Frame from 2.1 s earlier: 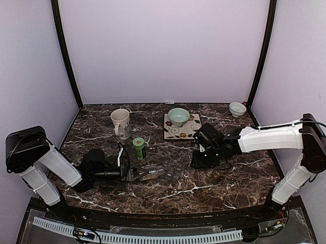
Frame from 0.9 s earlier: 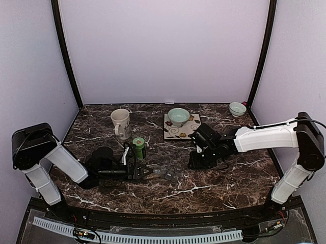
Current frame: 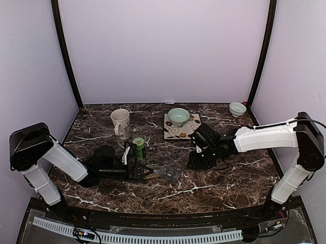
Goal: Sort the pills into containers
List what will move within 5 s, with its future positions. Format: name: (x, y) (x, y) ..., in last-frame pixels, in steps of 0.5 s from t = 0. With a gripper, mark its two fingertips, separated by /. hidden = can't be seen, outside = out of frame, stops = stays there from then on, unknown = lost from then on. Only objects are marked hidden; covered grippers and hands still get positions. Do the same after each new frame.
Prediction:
clear pill bottle: (154, 172) (154, 172) (151, 171) (148, 164) (145, 148) (145, 143) (145, 141) (144, 141) (143, 138) (141, 135) (139, 132)
pill bottle cap: hidden hidden hidden hidden hidden (169, 137) (167, 137) (163, 137) (160, 134) (158, 130) (155, 127)
robot's left gripper: (147, 172)/(152, 171) (147, 172)/(152, 171) (146, 172)/(149, 171) (142, 164)/(143, 164) (140, 150)/(139, 149) (141, 144)/(138, 142) (141, 142)/(137, 140) (142, 143)/(137, 140) (142, 140)/(136, 137) (141, 138)/(134, 135) (138, 134)/(131, 131)
robot's right gripper: (189, 166)/(197, 165) (189, 166)/(197, 165) (188, 164)/(196, 164) (186, 153)/(193, 152) (175, 140)/(180, 138) (169, 137)/(173, 136) (164, 140)/(167, 138) (159, 140)/(163, 138) (158, 136)/(161, 134) (156, 134)/(159, 133) (152, 129)/(155, 129)

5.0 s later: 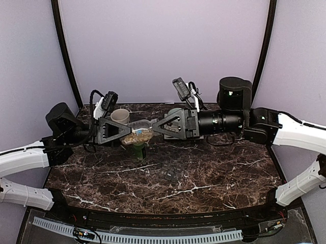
clear pill bottle: (139, 132) (138, 130) (135, 127) (135, 126) (135, 120) (136, 120) (138, 122) (143, 129) (142, 130) stops
pill bottle cap: (155, 127) (155, 127) (152, 126) (150, 126) (148, 115) (150, 115) (152, 117) (158, 126) (159, 127) stops
robot's left gripper: (138, 134)/(131, 132) (138, 130)/(133, 131) (132, 126)/(131, 131) (129, 123)/(129, 129) (128, 119)/(129, 124) (126, 120)/(127, 124) (133, 123)/(130, 122) (139, 130)/(133, 127) (140, 131)/(133, 127) (140, 132)/(133, 129) (141, 133)/(133, 130)
robot's right gripper: (152, 129)/(155, 129) (151, 129)/(155, 133) (146, 125)/(150, 133) (145, 120)/(148, 131) (144, 131)/(150, 144) (149, 126)/(160, 135) (173, 129)/(183, 125) (165, 133)/(174, 124) (159, 137)/(166, 126) (154, 135)/(161, 125) (153, 134)/(157, 128)

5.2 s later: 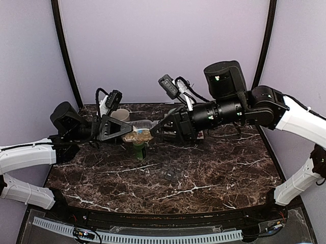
clear pill bottle: (140, 131) (137, 128) (137, 126) (139, 124) (143, 124) (149, 131) (152, 134) (152, 134) (150, 135) (148, 134) (141, 123)
pill bottle cap: (156, 128) (152, 128) (153, 127) (155, 124) (158, 123) (164, 131) (168, 134) (167, 135) (165, 135) (163, 135) (156, 126)
robot's left gripper: (140, 132)/(132, 129) (136, 127)/(128, 128) (131, 123)/(126, 128) (135, 123)/(133, 126) (137, 123)/(134, 123) (148, 134)/(143, 130) (150, 136)/(145, 130) (151, 137)/(145, 131) (151, 138)/(145, 133) (148, 134)/(141, 131) (142, 121)/(135, 121)
robot's right gripper: (151, 133)/(156, 128) (145, 128)/(151, 132) (142, 124)/(146, 134) (142, 121)/(149, 135) (160, 120)/(167, 124) (169, 136)/(178, 128) (169, 144)/(176, 132) (166, 144)/(173, 132) (164, 142)/(167, 137) (158, 140)/(163, 137) (152, 124)/(156, 129)

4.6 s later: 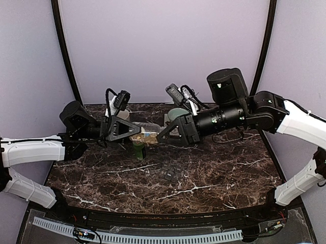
clear pill bottle: (147, 133) (140, 122) (137, 123) (137, 124) (139, 127) (143, 127) (146, 127) (146, 128) (147, 129) (148, 128) (155, 127)
pill bottle cap: (162, 134) (155, 125) (151, 127) (151, 127) (154, 128) (159, 128) (161, 127) (162, 129) (162, 130) (163, 129) (168, 127)
robot's left gripper: (147, 132)/(140, 130) (141, 119)/(133, 120) (134, 119)/(128, 121) (133, 121)/(128, 124) (134, 123)/(131, 125) (139, 125)/(136, 124) (143, 126)/(139, 122) (146, 127)/(140, 123) (147, 128)/(140, 124) (146, 127)/(140, 123) (124, 123)/(125, 116)
robot's right gripper: (157, 138)/(162, 136) (150, 123)/(154, 129) (147, 121)/(148, 132) (145, 116)/(148, 130) (158, 112)/(167, 121) (162, 121)/(170, 121) (158, 130)/(167, 125) (158, 131)/(166, 126) (157, 132)/(163, 128) (157, 131)/(162, 128) (161, 129)/(169, 127)

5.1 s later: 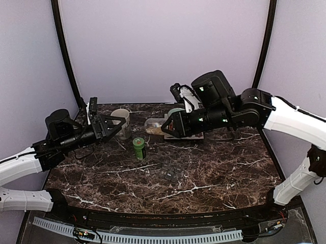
clear pill bottle: (157, 127) (202, 130) (215, 143) (216, 146) stops
pill bottle cap: (170, 127) hidden hidden hidden (219, 140) stops
robot's left gripper: (121, 127)/(125, 120) (106, 138)/(117, 134) (105, 142)/(117, 140) (104, 142)/(117, 141) (104, 142)/(117, 141) (104, 143)/(116, 142) (108, 153)/(119, 153) (121, 176)/(133, 179) (138, 184)/(149, 186) (147, 184)/(158, 186) (149, 181)/(160, 182)
robot's right gripper: (164, 127)/(172, 125) (201, 130)/(209, 129) (213, 143)/(221, 140) (213, 147)/(221, 144) (214, 145)/(224, 143) (215, 138)/(227, 135) (199, 124)/(212, 120) (182, 146)/(193, 142) (172, 156)/(182, 151) (170, 162)/(179, 157) (171, 163)/(179, 158)

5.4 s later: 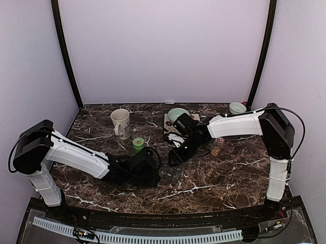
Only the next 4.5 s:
robot's right gripper: (170, 164)/(178, 160) (168, 165)/(176, 160) (169, 166)/(177, 162) (168, 168)/(176, 163) (168, 169)/(174, 165) (167, 171)/(174, 167) (165, 171)/(171, 167) (163, 173)/(170, 170) stops

